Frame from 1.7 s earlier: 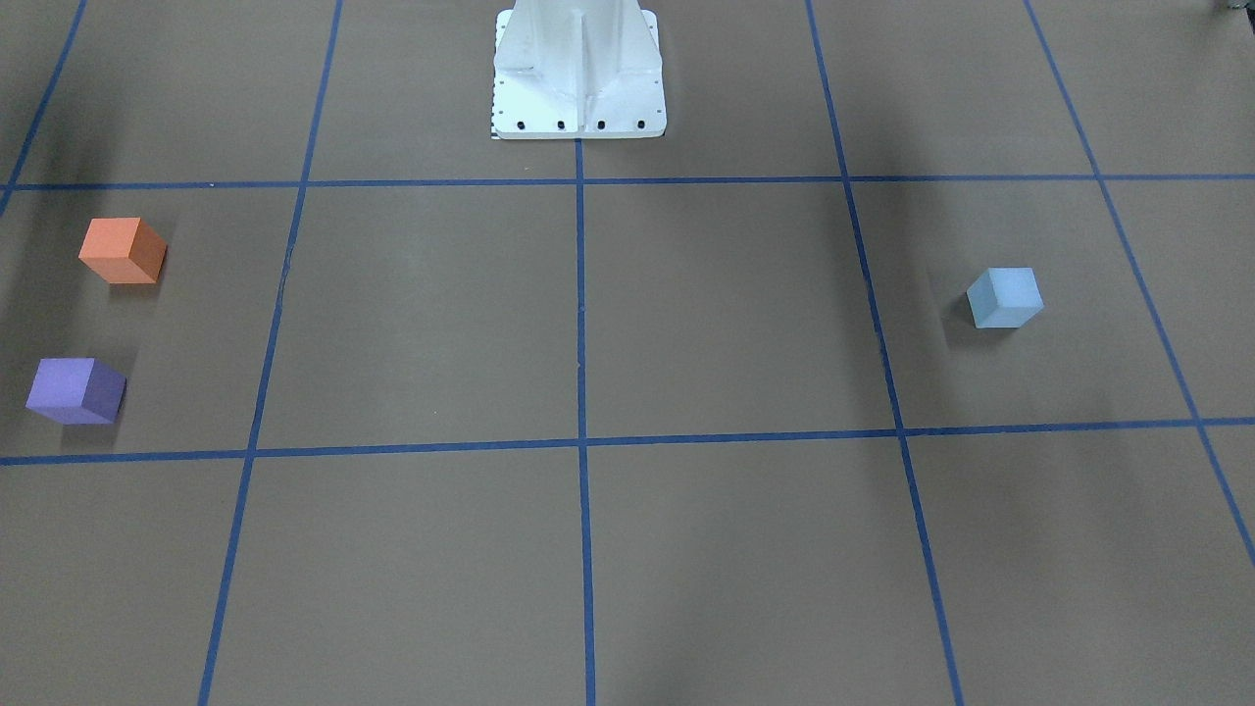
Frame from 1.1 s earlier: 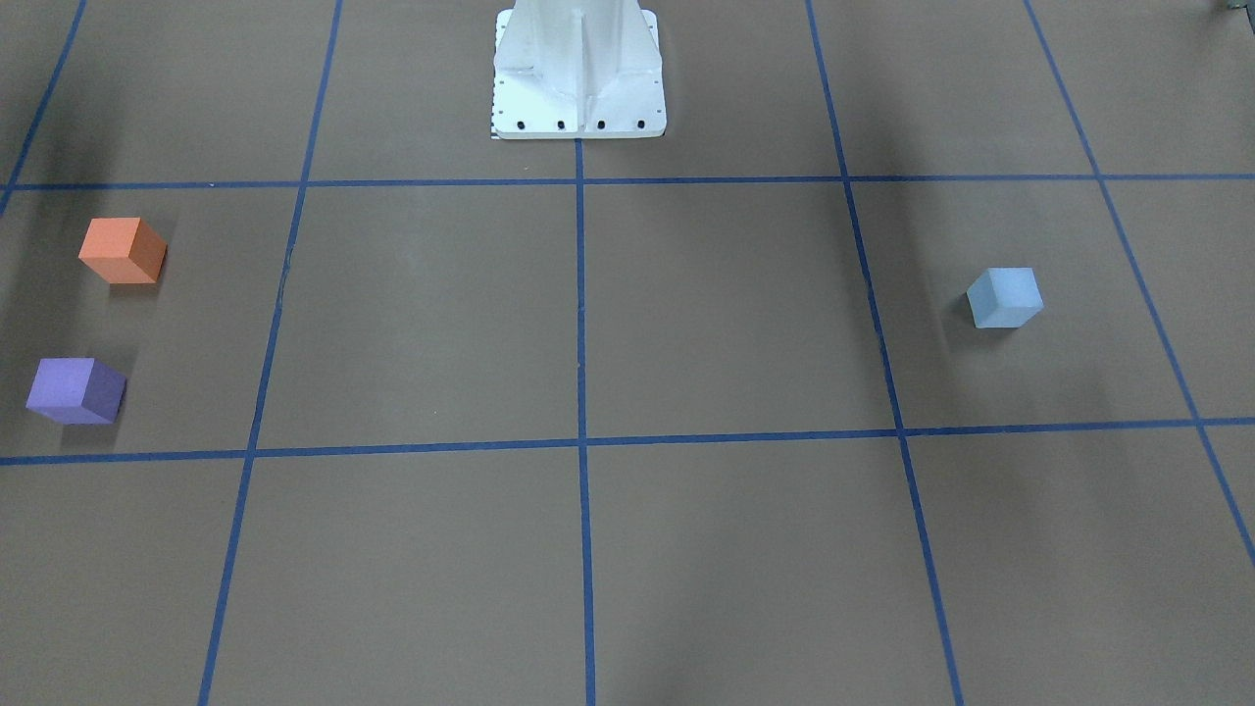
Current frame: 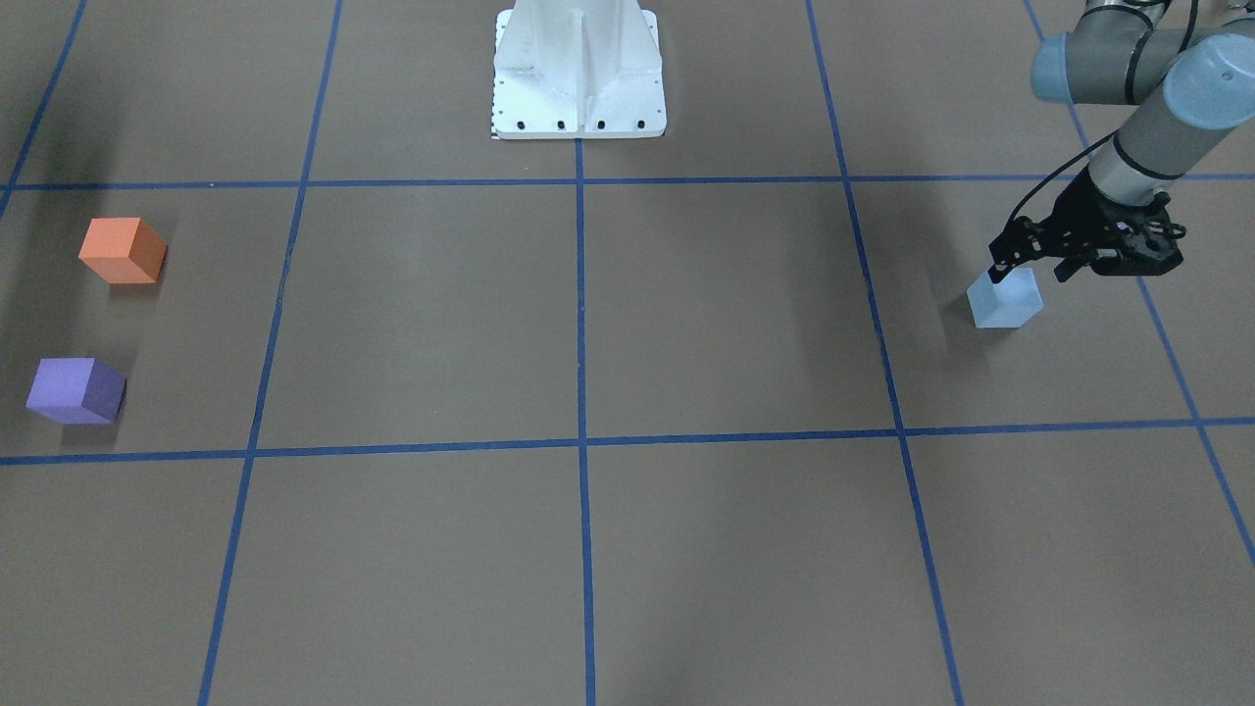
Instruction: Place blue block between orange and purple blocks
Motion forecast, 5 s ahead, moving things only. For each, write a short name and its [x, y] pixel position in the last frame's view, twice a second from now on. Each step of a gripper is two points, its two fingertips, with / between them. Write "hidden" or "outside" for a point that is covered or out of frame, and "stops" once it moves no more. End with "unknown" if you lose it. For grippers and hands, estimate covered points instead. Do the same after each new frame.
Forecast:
light blue block: [1004, 298] [1001, 297] [997, 297] [972, 295] [789, 282] [605, 270] [487, 288] [421, 302] [414, 303] [407, 304] [404, 304]
robot's left gripper: [1055, 279]/[994, 279] [1041, 283]/[979, 285] [1034, 300]/[973, 302] [1002, 299]/[962, 299] [853, 288]/[814, 290] [624, 270]/[580, 274] [477, 294]/[432, 299] [434, 310]/[390, 314] [434, 309]/[377, 312] [424, 282]/[349, 285] [521, 280]/[446, 284]
robot's right gripper: outside outside outside outside outside outside outside outside outside [50, 228]/outside [169, 274]/[108, 287]

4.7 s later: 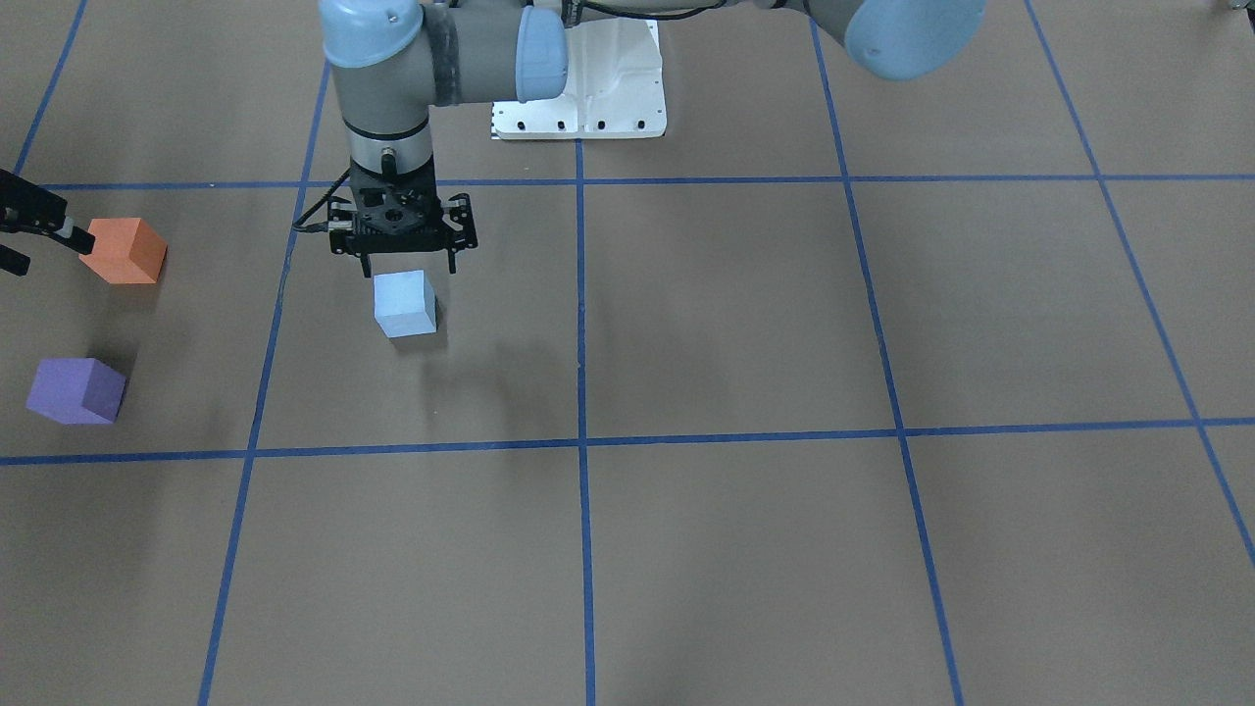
light blue block: [404, 304] [404, 304] [404, 304] [404, 304] [404, 304] [404, 304] [403, 305] [400, 307] [305, 303] [188, 298] [71, 293]
robot's left gripper: [452, 274]/[375, 277] [605, 284]/[534, 285] [712, 283]/[643, 282] [724, 287]/[656, 287] [726, 290]/[658, 291] [725, 289]/[657, 290] [722, 287]/[655, 288] [723, 287]/[655, 288] [722, 286]/[654, 287] [718, 284]/[649, 285] [713, 280]/[645, 282]
robot's right gripper: [98, 252]/[39, 271] [258, 285]/[195, 294] [406, 285]/[342, 288] [432, 289]/[365, 285] [447, 282]/[379, 284] [443, 286]/[375, 293] [441, 292]/[373, 298] [431, 301]/[385, 305] [369, 293]/[323, 296] [161, 283]/[111, 282] [104, 288]/[56, 284]

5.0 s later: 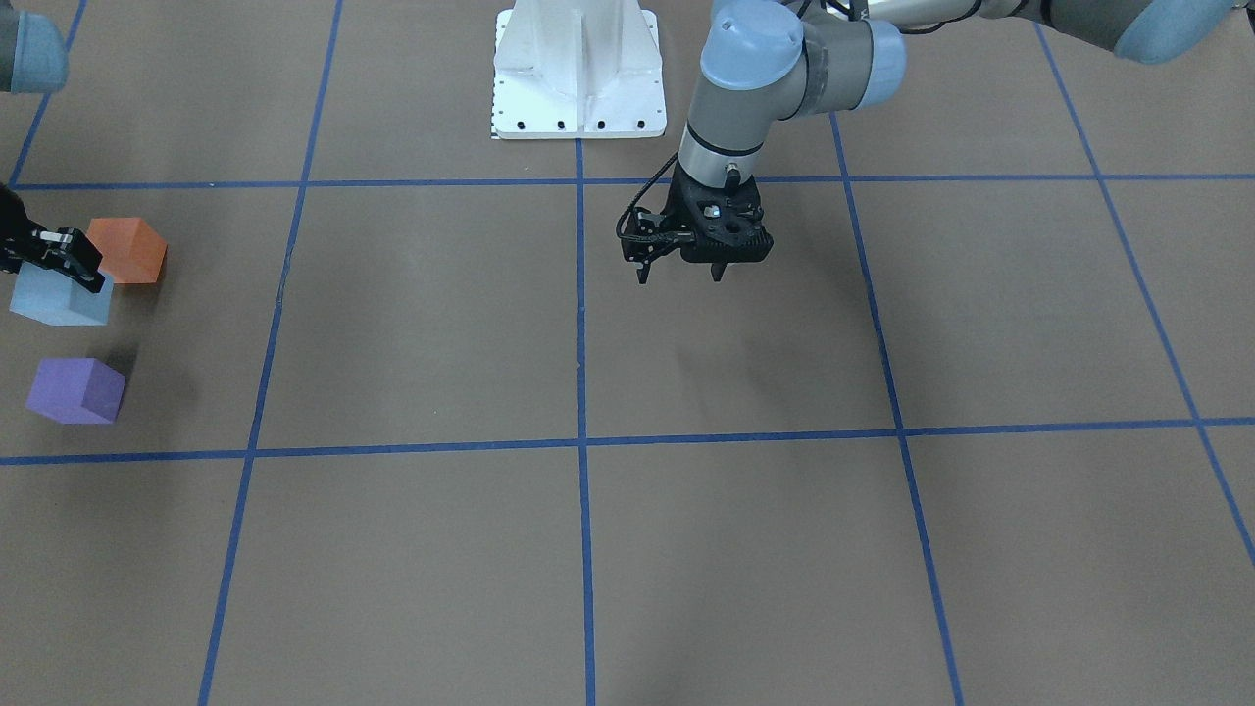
light blue block: [63, 292] [93, 308] [100, 307] [102, 305] [99, 313] stops
robot's left gripper: [713, 280]/[644, 282] [710, 279]/[642, 281] [709, 278]/[641, 280] [708, 275]/[640, 277] [709, 275]/[641, 277] [708, 274]/[640, 276] [707, 274]/[639, 276] [706, 274]/[638, 276] [721, 264]/[651, 263] [851, 231]/[775, 224] [1120, 229]/[1035, 214]
robot's right gripper: [105, 289]/[57, 285] [128, 304]/[83, 301] [142, 300]/[99, 297] [141, 302]/[98, 299] [142, 310]/[100, 307] [136, 315]/[93, 311] [144, 312]/[82, 307] [142, 296]/[73, 292] [85, 283]/[16, 279] outside outside

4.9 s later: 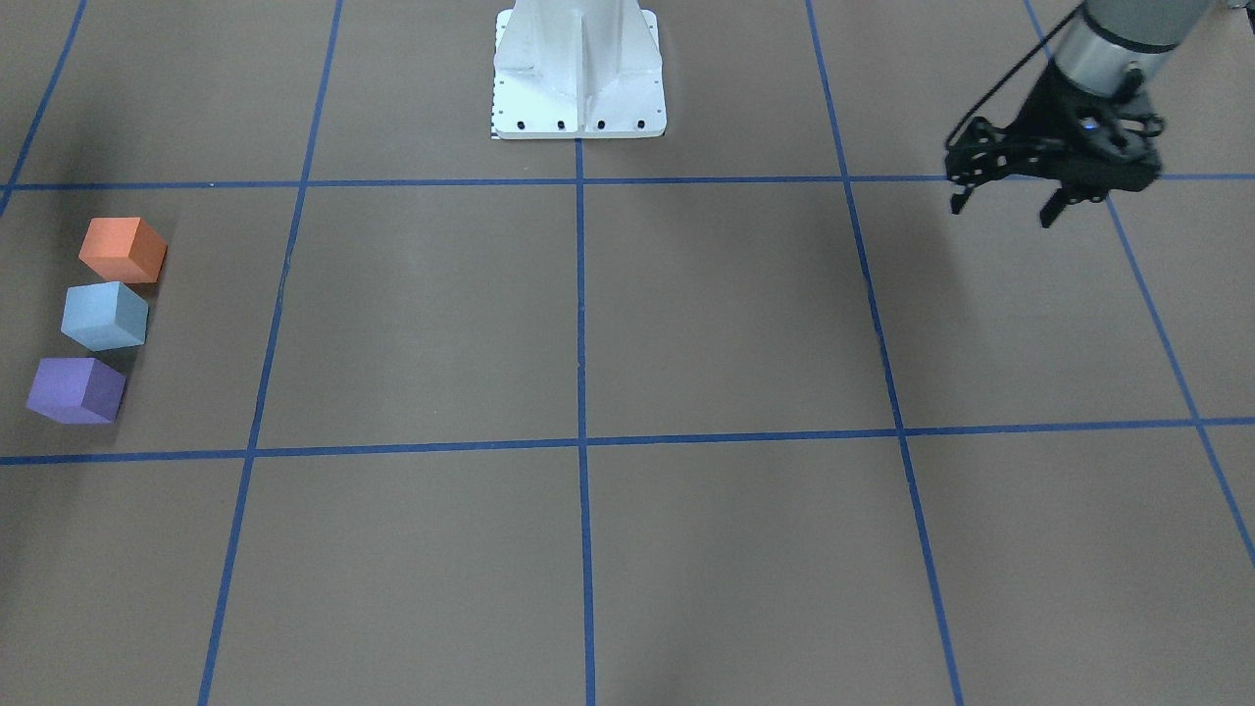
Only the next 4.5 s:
robot's left gripper: [1050, 225]/[968, 212] outside/[1184, 226] outside/[1209, 224] outside/[1253, 223] outside stops

